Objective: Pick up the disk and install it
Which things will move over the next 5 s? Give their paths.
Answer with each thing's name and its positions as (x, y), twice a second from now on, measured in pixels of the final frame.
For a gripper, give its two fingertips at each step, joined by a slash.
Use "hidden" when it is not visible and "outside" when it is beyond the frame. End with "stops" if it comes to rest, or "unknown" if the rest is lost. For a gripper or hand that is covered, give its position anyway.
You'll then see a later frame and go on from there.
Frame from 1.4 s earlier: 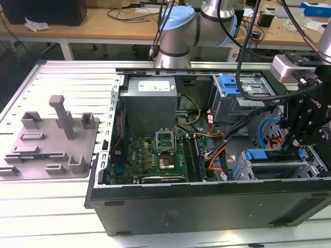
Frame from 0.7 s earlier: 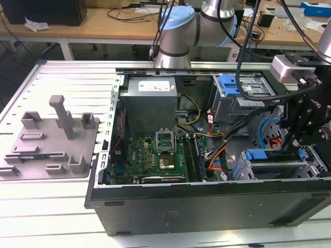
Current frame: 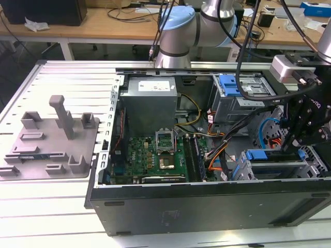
gripper: (288, 146)/(290, 148) (289, 145)/(291, 148) (290, 144)/(291, 147) (290, 144)/(291, 147) (289, 144)/(291, 146) (289, 144)/(291, 147) (288, 145)/(290, 148) (287, 147)/(289, 149) (287, 145)/(290, 150) (290, 137)/(297, 147) (296, 131)/(304, 141)

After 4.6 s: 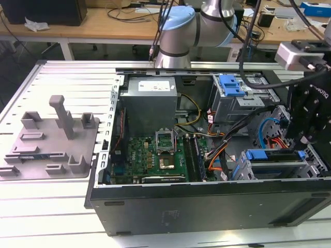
gripper: (291, 136)/(298, 146) (297, 130)/(304, 140) (297, 130)/(305, 140) (297, 130)/(305, 140) (297, 130)/(305, 140) (296, 128)/(304, 138) (294, 124)/(302, 133) (294, 120)/(303, 127) (289, 113)/(298, 120) (288, 115)/(297, 121) (288, 116)/(297, 122)

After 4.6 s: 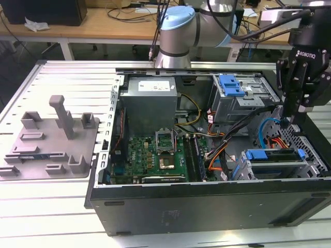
gripper: (288, 115)/(297, 121) (287, 116)/(296, 122) (285, 117)/(294, 123) (285, 118)/(293, 124) (285, 119)/(293, 125) (283, 119)/(291, 125) (283, 119)/(291, 126) (286, 123)/(288, 125) (286, 123)/(288, 125) (285, 122)/(289, 126) (288, 122)/(292, 126)

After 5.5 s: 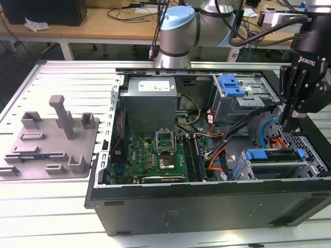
gripper: (287, 123)/(291, 126) (284, 123)/(288, 126) (284, 123)/(288, 126) (285, 124)/(287, 125) (285, 124)/(287, 125) (286, 126)/(287, 128) (287, 129)/(289, 131) (285, 131)/(287, 133) (284, 134)/(285, 137) stops

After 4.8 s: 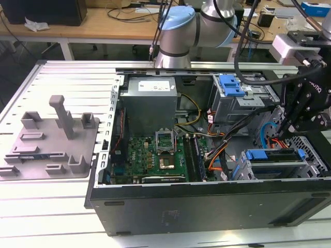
gripper: (284, 132)/(285, 134) (283, 135)/(284, 138) (283, 137)/(285, 139) (283, 137)/(285, 139) (284, 139)/(285, 141) stops

